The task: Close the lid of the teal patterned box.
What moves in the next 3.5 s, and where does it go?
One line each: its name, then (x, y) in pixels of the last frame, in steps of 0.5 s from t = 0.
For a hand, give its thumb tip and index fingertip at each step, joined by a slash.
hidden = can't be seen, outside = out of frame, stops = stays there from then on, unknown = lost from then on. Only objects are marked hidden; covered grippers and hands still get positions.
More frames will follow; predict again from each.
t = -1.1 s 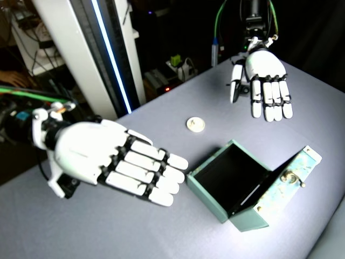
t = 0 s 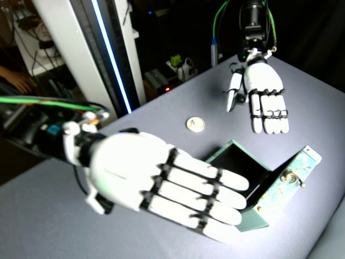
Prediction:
teal patterned box lid: (277, 190) (277, 189) (276, 189) (269, 184) (257, 176) (246, 172) (239, 172) (236, 172)
left robot hand: (190, 158)/(247, 185) (217, 166)/(270, 206) (244, 174)/(293, 227) (242, 168)/(285, 216) (221, 153)/(255, 185) (197, 139)/(229, 164) (172, 125)/(206, 156) (160, 117)/(190, 146)
right robot hand: (229, 111)/(258, 132) (226, 118)/(253, 141) (223, 125)/(249, 149) (221, 125)/(246, 150) (221, 122)/(246, 144) (221, 117)/(243, 139) (221, 110)/(237, 127) (223, 106)/(234, 117)

